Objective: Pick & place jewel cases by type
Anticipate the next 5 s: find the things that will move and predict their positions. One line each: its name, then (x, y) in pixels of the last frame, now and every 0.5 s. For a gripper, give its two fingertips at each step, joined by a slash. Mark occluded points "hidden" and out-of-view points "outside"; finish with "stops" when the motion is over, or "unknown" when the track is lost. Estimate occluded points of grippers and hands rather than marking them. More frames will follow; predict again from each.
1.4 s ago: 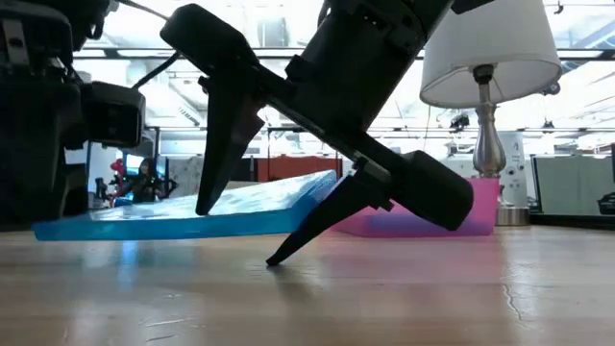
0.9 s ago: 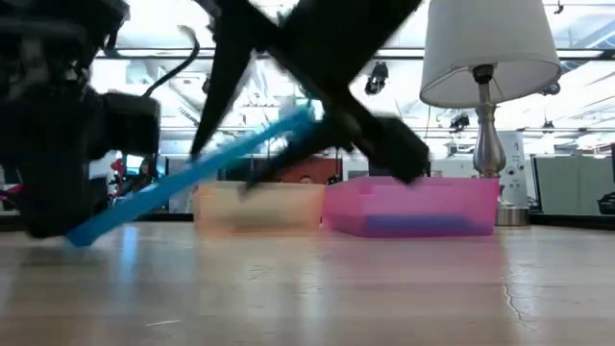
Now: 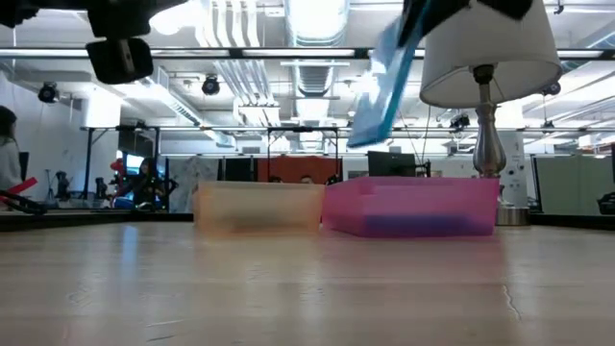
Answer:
translucent blue jewel case: (388, 73) (399, 97) (395, 154) (409, 198) (415, 212) stops
robot's left gripper: outside outside (204, 33)/(206, 4) (209, 39)/(211, 10) (218, 58)/(220, 33) (236, 34)/(234, 9) (207, 2)/outside (160, 80)/(151, 58) (117, 86)/(106, 60) (129, 63)/(116, 38) (132, 79)/(121, 54)
robot's right gripper: (401, 54)/(403, 55) (404, 51)/(404, 52) (394, 131)/(394, 132) (390, 165)/(401, 180) (373, 111)/(381, 103) outside outside (500, 35)/(480, 74) (500, 66)/(481, 101) (478, 82)/(471, 111) (476, 85)/(470, 113)

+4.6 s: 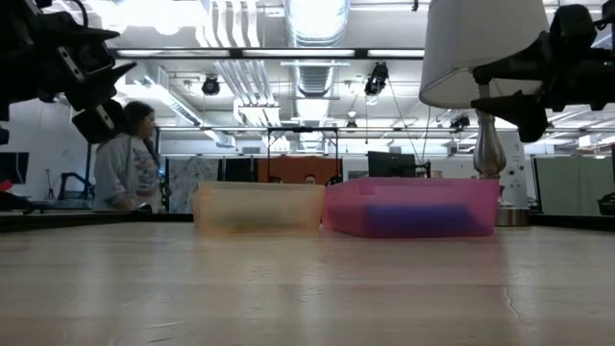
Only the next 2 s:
robot's right gripper: (476, 84)/(470, 113) (476, 85)/(470, 112) (478, 76)/(470, 98) stops

